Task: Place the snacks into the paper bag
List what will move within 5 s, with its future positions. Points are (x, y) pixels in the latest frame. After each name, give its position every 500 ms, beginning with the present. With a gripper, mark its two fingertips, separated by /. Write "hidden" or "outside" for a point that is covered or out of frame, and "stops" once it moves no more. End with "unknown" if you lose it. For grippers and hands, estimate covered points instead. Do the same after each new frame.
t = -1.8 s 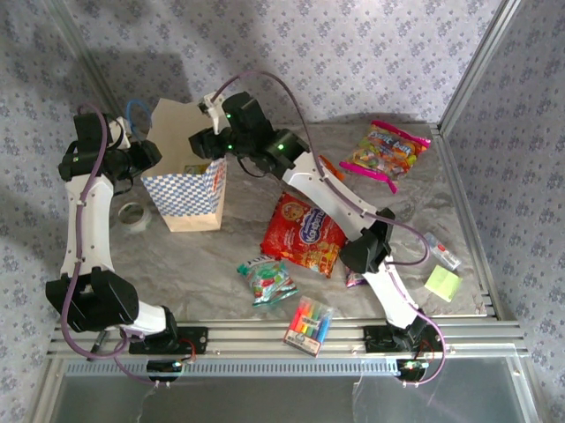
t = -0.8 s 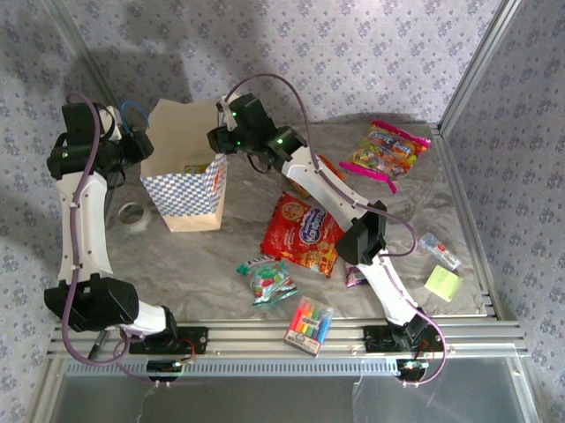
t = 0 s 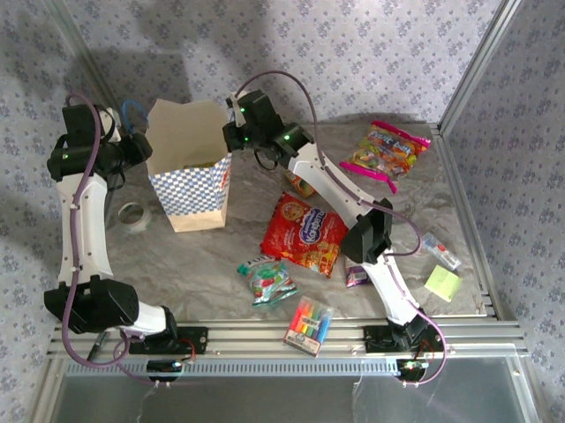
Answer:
blue checkered paper bag: (190, 164) (201, 166) (217, 168) (228, 169) stops
robot's left gripper: (129, 156)/(145, 148) (137, 158)/(151, 149) (154, 157)/(169, 150) (164, 150)/(179, 143) (176, 153)/(193, 148) (183, 156)/(200, 151) (184, 159)/(201, 154) (185, 166)/(202, 161) stops
robot's right gripper: (227, 132)/(228, 132) (238, 135)/(239, 135) (254, 139)/(255, 139) (270, 139)/(271, 139) (258, 144)/(279, 140) (270, 167)/(292, 156) (308, 184)/(332, 178) (343, 199)/(368, 203) (364, 215)/(388, 227) (374, 239)/(396, 254) (366, 249)/(387, 264)

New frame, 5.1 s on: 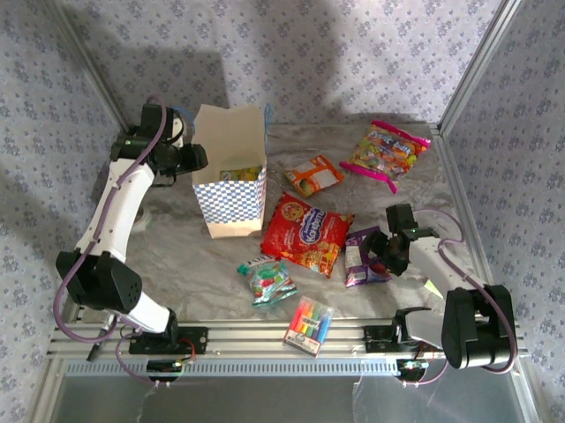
purple snack packet: (367, 256) (366, 255) (369, 255) (373, 252) (378, 249) (380, 241) (377, 232) (372, 211) (365, 189) (346, 156) (327, 125)
robot's left gripper: (185, 166)/(202, 161) (185, 167)/(202, 162) (185, 167)/(202, 162) (185, 167)/(202, 162) (183, 166)/(200, 161) (183, 165)/(200, 161) (182, 164)/(199, 160) (181, 164)/(198, 159) (184, 164)/(200, 160) (183, 158)/(197, 155) (182, 157)/(192, 154)
robot's right gripper: (365, 250)/(385, 265) (369, 253)/(379, 260) (376, 252)/(381, 256) (381, 250)/(383, 252) (384, 246)/(385, 247) (386, 238)/(387, 239) (385, 226)/(386, 227) (383, 211)/(384, 211) (377, 184)/(378, 185) (357, 155)/(358, 155) (341, 127)/(343, 127)

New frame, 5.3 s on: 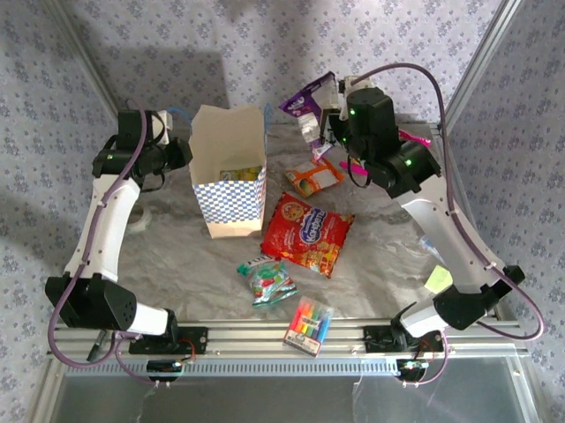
purple snack packet: (313, 112) (282, 89) (245, 82) (231, 94) (226, 108) (224, 125) (222, 134) (222, 139) (227, 150) (240, 172) (239, 172)
robot's left gripper: (182, 154)/(188, 152) (183, 155)/(188, 154) (182, 158)/(187, 156) (181, 159)/(186, 157) (181, 158)/(186, 156) (180, 157)/(188, 154) (175, 140)/(186, 137) (178, 131)/(184, 129) (167, 132)/(171, 131) (167, 134)/(170, 133) (163, 138)/(167, 137)
robot's right gripper: (328, 114)/(329, 114) (298, 90)/(300, 90) (261, 83)/(262, 83) (244, 94)/(246, 93) (238, 108)/(240, 108) (236, 126)/(237, 126) (234, 133)/(235, 133) (231, 136)/(232, 136) (235, 144)/(238, 144) (229, 143)/(243, 146) (215, 141)/(232, 143)

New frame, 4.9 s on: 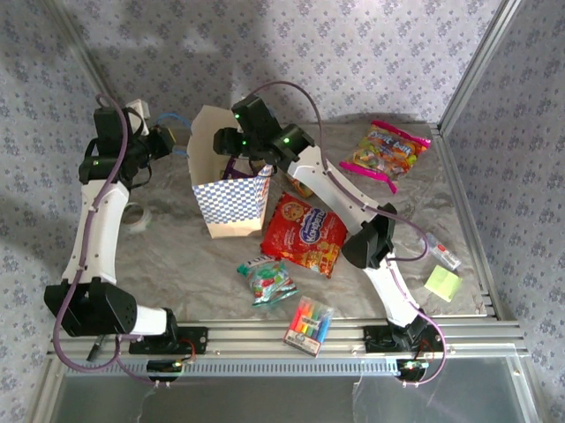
robot's left gripper: (165, 138)/(169, 136) (161, 138)/(164, 137) (161, 140)/(165, 139) (161, 142)/(166, 140) (161, 144)/(166, 142) (164, 147)/(170, 144) (166, 148)/(171, 145) (166, 152)/(171, 149) (167, 153)/(173, 150) (170, 153)/(176, 151) (172, 152)/(178, 149)
robot's right gripper: (218, 144)/(234, 147) (216, 130)/(235, 130) (243, 133)/(265, 127) (324, 136)/(350, 135) (369, 153)/(394, 161) (405, 180)/(422, 198) (398, 189)/(410, 208) (391, 189)/(401, 207) (393, 172)/(402, 189) (390, 169)/(397, 182) (391, 177)/(393, 179)

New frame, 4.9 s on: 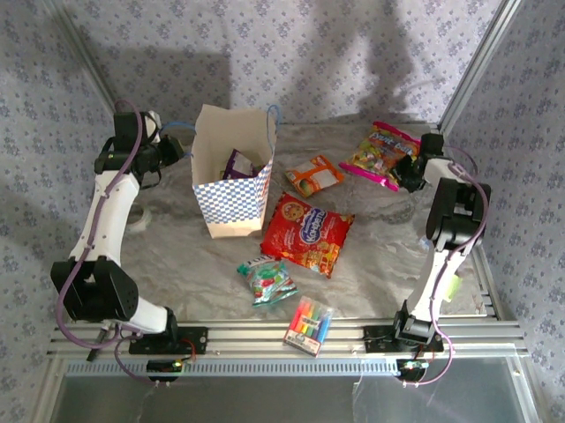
pink-edged colorful candy bag: (384, 156) (383, 177) (383, 182) (383, 183) (383, 183) (383, 182) (383, 179) (382, 181) (380, 193) (377, 198) (376, 200)
robot's right gripper: (391, 176)/(393, 178) (389, 198)/(391, 200) (390, 217)/(391, 218) (389, 194)/(406, 210) (392, 189)/(407, 208) (391, 183)/(404, 201) (393, 178)/(397, 184) (395, 182)/(397, 184) (392, 196)/(395, 196) (384, 203)/(401, 210) (381, 202)/(397, 215)

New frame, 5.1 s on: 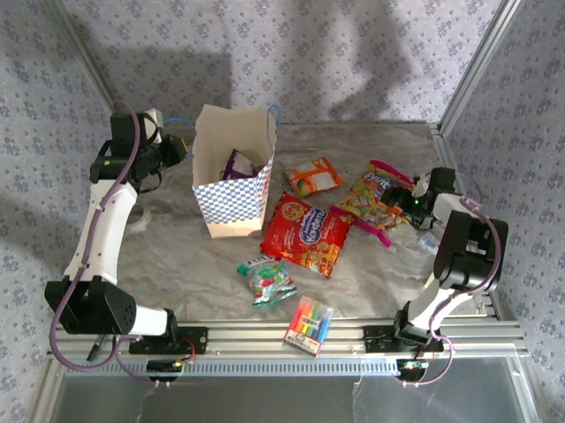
pink-edged colorful candy bag: (376, 201) (376, 201) (376, 201) (371, 198) (367, 193) (365, 187) (363, 188) (365, 197) (365, 201) (359, 192) (352, 188)
robot's right gripper: (382, 201)/(398, 214) (385, 209)/(404, 224) (381, 208)/(397, 224) (369, 204)/(385, 219) (372, 205)/(384, 219) (368, 194)/(373, 199) (371, 194)/(374, 197) (374, 199)/(377, 201) (376, 195)/(379, 196) (370, 183)/(373, 184) (354, 169)/(357, 169)

